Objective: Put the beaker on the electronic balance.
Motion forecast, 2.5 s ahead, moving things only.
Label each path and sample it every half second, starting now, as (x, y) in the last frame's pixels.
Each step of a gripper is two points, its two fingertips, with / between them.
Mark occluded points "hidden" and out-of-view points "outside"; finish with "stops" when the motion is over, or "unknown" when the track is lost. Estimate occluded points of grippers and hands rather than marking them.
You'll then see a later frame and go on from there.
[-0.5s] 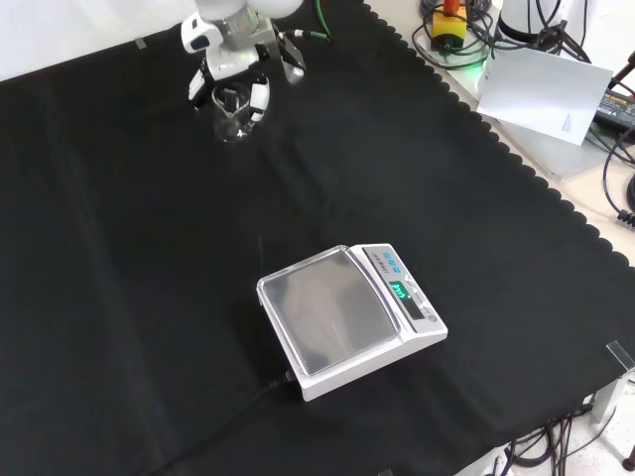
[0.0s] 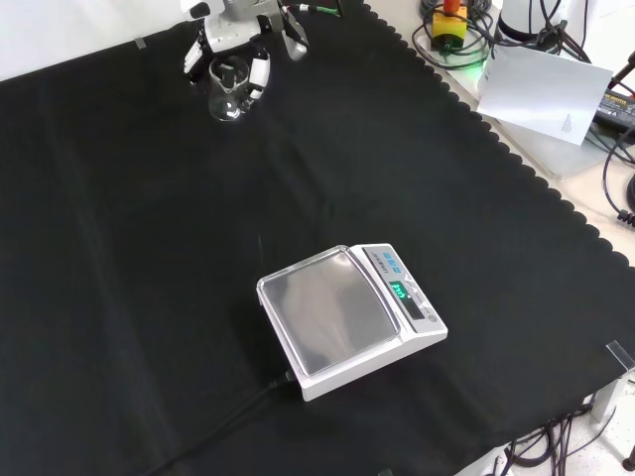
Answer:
clear glass beaker: (228, 89) (246, 124) (293, 195) (315, 234) (328, 263) (336, 281)
robot gripper: (197, 80)/(245, 105) (214, 119)/(269, 141) (263, 198)/(325, 209) (287, 242)/(348, 244) (303, 274)/(360, 268) (313, 294)/(368, 283)

